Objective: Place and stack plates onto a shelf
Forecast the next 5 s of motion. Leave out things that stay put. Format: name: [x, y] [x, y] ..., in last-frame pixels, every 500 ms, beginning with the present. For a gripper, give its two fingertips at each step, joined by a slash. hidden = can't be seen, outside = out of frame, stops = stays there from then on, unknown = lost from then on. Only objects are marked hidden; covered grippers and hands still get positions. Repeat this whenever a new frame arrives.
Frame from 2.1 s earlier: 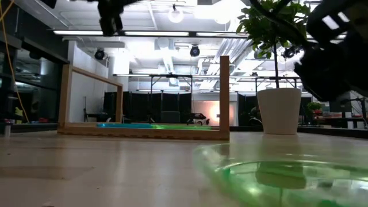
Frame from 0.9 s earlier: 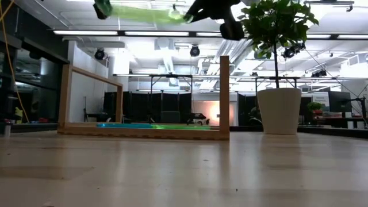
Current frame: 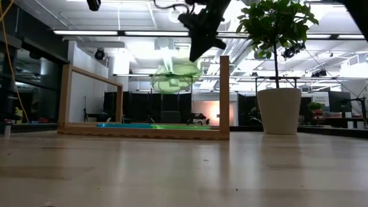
translucent green plate: [177, 78] [179, 104] [181, 108] [182, 120] [182, 126] [181, 127] [181, 127] [184, 127] [192, 127] stops
wooden shelf with handles: [146, 106] [146, 106] [146, 106] [146, 106] [146, 106] [146, 106] [146, 106] [149, 106] [160, 105] stops
translucent blue plate: [125, 126] [125, 126] [125, 126] [125, 126] [125, 126] [125, 126] [125, 126] [127, 126] [133, 126] stops
translucent green plate: [181, 128] [181, 128] [181, 128] [181, 128] [181, 128] [181, 128] [181, 128] [184, 128] [192, 128] stops
robot's right gripper: [191, 61]/[191, 61] [188, 84]/[188, 84] [189, 88]/[189, 88] [187, 92]/[188, 92] [185, 89]/[191, 90] [185, 45]/[189, 50] [204, 65]/[204, 65] [223, 68]/[223, 68] [236, 64]/[236, 64] [245, 35]/[245, 35] [262, 15]/[262, 15]

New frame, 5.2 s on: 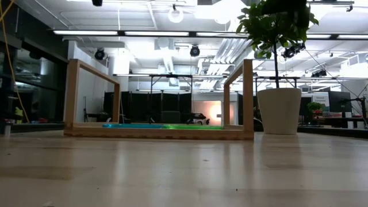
robot's left gripper: outside outside outside [95, 44]/[95, 44] [96, 51]/[96, 51] [94, 50]/[94, 50] [94, 53]/[94, 53] [94, 53]/[94, 53] [94, 52]/[94, 52] [94, 47]/[94, 47] [94, 47]/[94, 47]
robot's right gripper: [262, 12]/[262, 12] [259, 8]/[259, 8] [259, 5]/[259, 5] [265, 8]/[265, 8] outside outside outside [290, 33]/[290, 33] [290, 44]/[290, 44] [293, 77]/[293, 77] [294, 75]/[294, 75]

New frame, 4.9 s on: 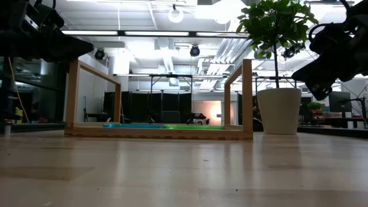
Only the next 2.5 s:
robot's right gripper: [294, 78]/[294, 78] [295, 42]/[295, 42] [296, 44]/[295, 44] stops

